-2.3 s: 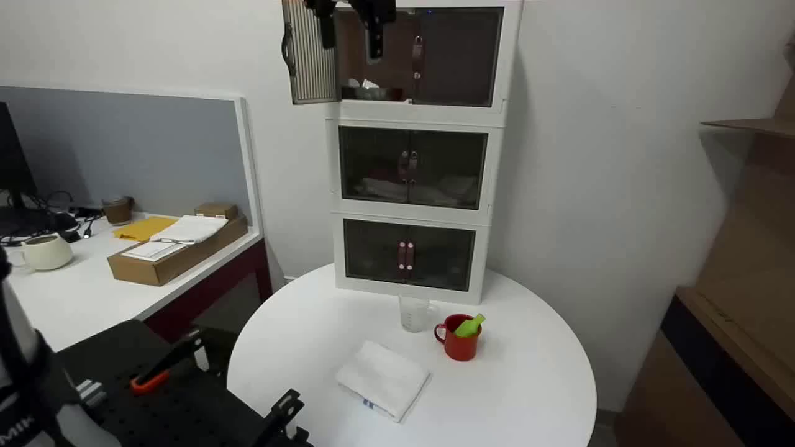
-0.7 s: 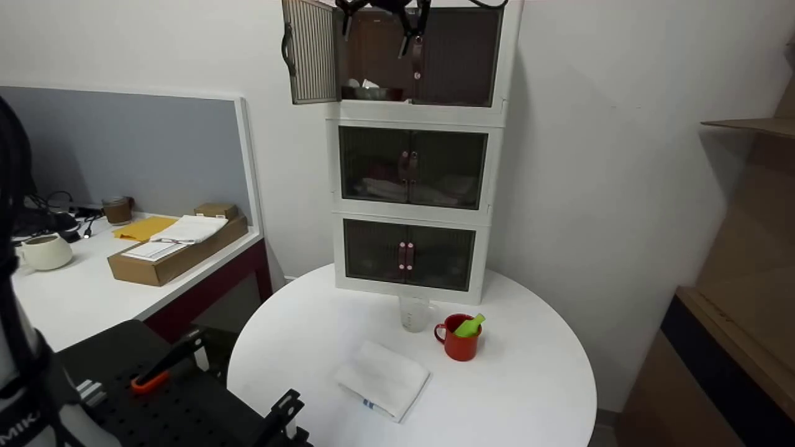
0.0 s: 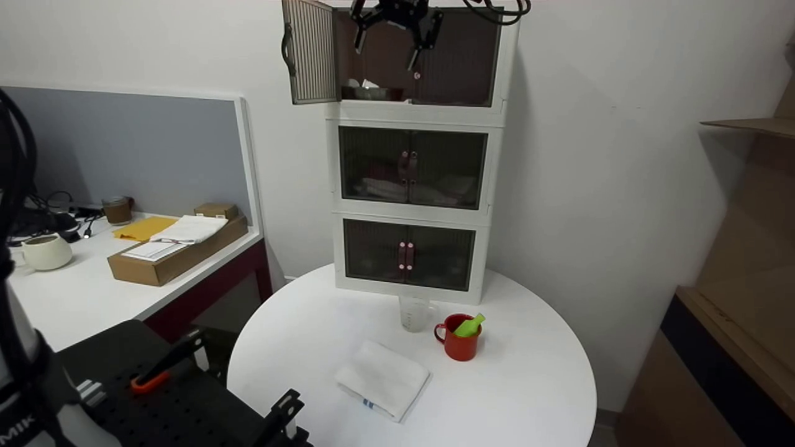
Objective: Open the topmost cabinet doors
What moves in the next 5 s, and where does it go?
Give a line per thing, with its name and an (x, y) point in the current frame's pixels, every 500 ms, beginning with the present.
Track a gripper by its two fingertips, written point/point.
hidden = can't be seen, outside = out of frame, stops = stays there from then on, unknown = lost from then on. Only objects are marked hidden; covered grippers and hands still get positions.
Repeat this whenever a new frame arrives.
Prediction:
black two-finger gripper: (356, 51)/(410, 70) (339, 34)/(388, 54) (356, 28)/(401, 46) (384, 25)/(419, 38) (391, 35)/(417, 40) (391, 46)/(412, 46) (386, 53)/(404, 49) (390, 56)/(408, 52) (403, 61)/(414, 54) (406, 61)/(414, 56) (407, 55)/(414, 51)

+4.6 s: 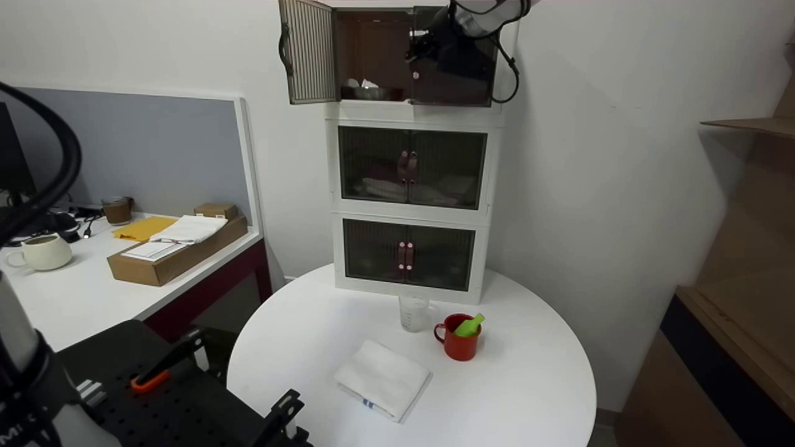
black two-finger gripper: (406, 61)/(414, 56) (408, 54)/(414, 49) (409, 43)/(415, 39) (412, 19)/(419, 15) outside outside outside outside outside outside outside

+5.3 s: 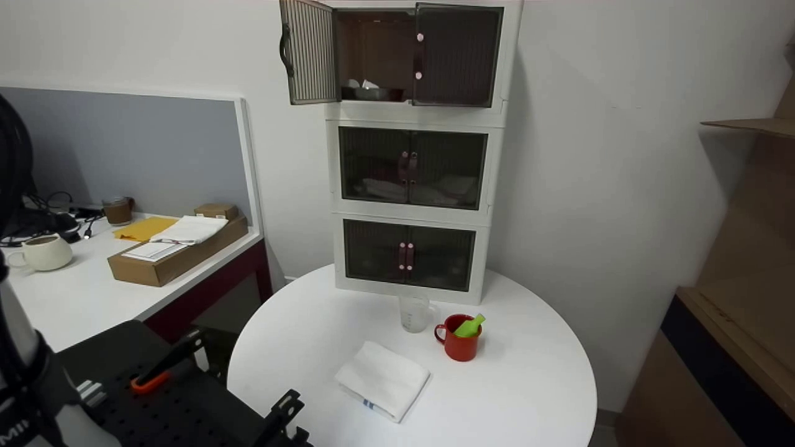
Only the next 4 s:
dark translucent cabinet door: (457, 55) (457, 55) (457, 55) (458, 55) (475, 55) (491, 55) (504, 55) stops
black two-finger gripper: outside outside (425, 1)/(444, 7) (423, 11)/(442, 23) (454, 11)/(474, 18) (484, 10)/(507, 14) (507, 10)/(530, 10) outside outside

